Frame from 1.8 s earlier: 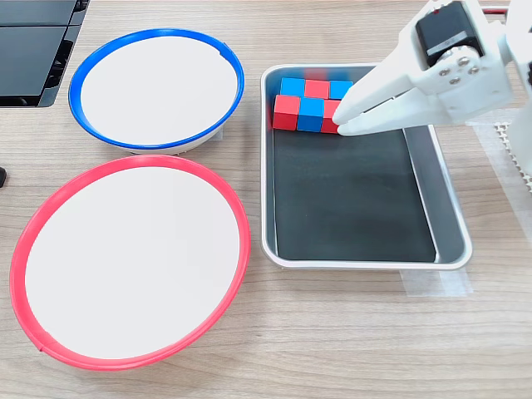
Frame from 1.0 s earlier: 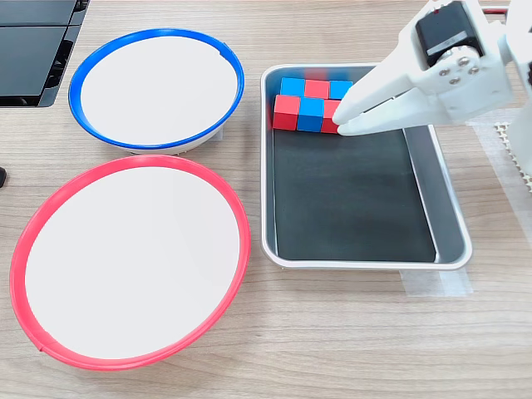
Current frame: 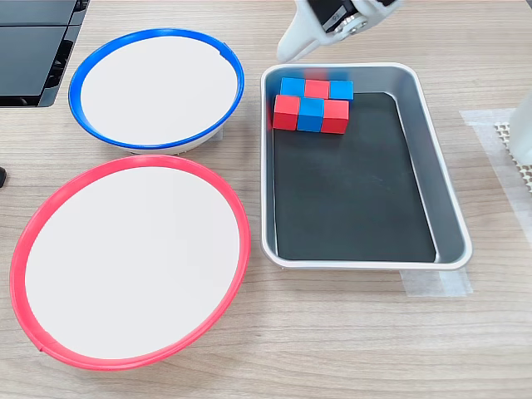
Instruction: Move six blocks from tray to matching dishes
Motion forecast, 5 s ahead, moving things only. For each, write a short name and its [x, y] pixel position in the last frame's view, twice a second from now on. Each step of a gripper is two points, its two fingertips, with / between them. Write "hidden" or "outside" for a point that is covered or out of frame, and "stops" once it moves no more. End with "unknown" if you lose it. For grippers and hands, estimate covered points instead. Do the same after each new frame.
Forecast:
red block: [286, 112] [286, 112] [286, 112] [288, 118] [288, 118] [287, 119] [287, 119] [285, 120] [253, 155] [203, 213] [153, 270]
blue block: [310, 115] [310, 115] [310, 115] [338, 134] [348, 139] [357, 144] stops
red block: [335, 116] [335, 116] [335, 116] [365, 128] [372, 129] [378, 130] stops
blue block: [292, 94] [292, 94] [302, 96] [342, 106] stops
red block: [316, 96] [316, 96] [326, 98] [369, 107] stops
blue block: [340, 97] [340, 97] [349, 99] [395, 110] stops
gripper: [287, 64]/[287, 64] [280, 74]/[280, 74] [281, 92]/[281, 92] [321, 111]/[321, 111] [313, 76]/[304, 87] [292, 96]/[284, 110] [291, 102]/[283, 117] [290, 116]/[289, 118] [184, 185]/[182, 186] [273, 151]/[271, 152] [337, 99]/[338, 113]

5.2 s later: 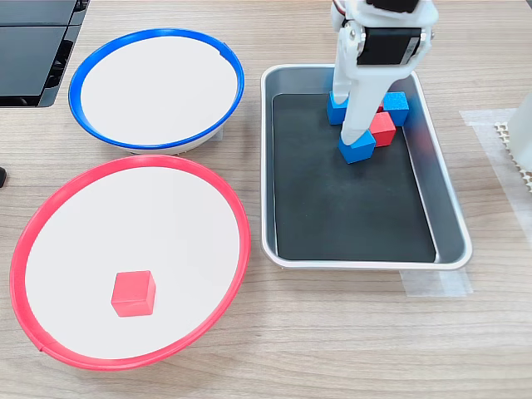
blue block: [357, 144] [356, 144] [354, 143] [175, 95] [158, 81] [153, 94] stops
red block: [378, 130] [378, 130] [378, 130] [378, 130] [378, 130] [378, 130] [378, 130] [378, 130] [271, 128] [147, 254] [147, 254]
gripper: [337, 108]/[339, 128] [354, 125]/[360, 148] [345, 131]/[346, 135] [199, 91]/[197, 91] [196, 74]/[167, 73] [349, 76]/[348, 77] [396, 115]/[371, 122] [385, 119]/[364, 126] [292, 122]/[290, 122] [191, 214]/[153, 226] [326, 56]/[326, 56]

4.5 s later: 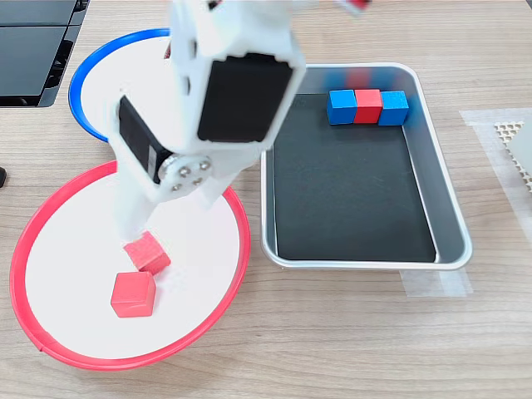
blue block: [342, 107] [342, 107] [342, 107] [341, 107] [288, 94] [196, 87] [178, 106] stops
red block: [367, 106] [367, 106] [367, 106] [367, 106] [367, 106] [367, 106] [367, 106] [367, 106] [365, 105] [302, 120] [201, 178]
gripper: [191, 214]/[153, 226] [326, 56]/[326, 56] [332, 69]/[328, 84] [339, 94]/[338, 111] [322, 97]/[322, 98] [185, 81]/[183, 82] [283, 40]/[283, 40] [369, 72]/[369, 94] [363, 81]/[363, 102] [335, 99]/[335, 101] [201, 192]/[197, 194]

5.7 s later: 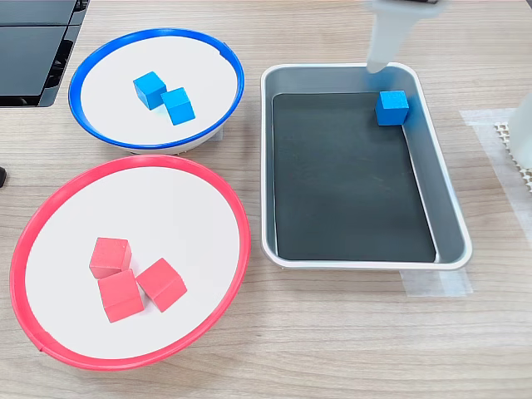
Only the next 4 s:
blue block: [392, 108] [392, 107] [391, 107] [367, 99] [261, 72] [204, 86] [147, 99] [136, 101] [136, 101]
gripper: [366, 68]/[366, 68] [394, 72]/[395, 87] [385, 76]/[387, 93] [384, 93]/[385, 103] [248, 54]/[246, 54] [179, 72]/[157, 68] [294, 62]/[294, 62] [354, 105]/[354, 105] [356, 107]/[356, 106]

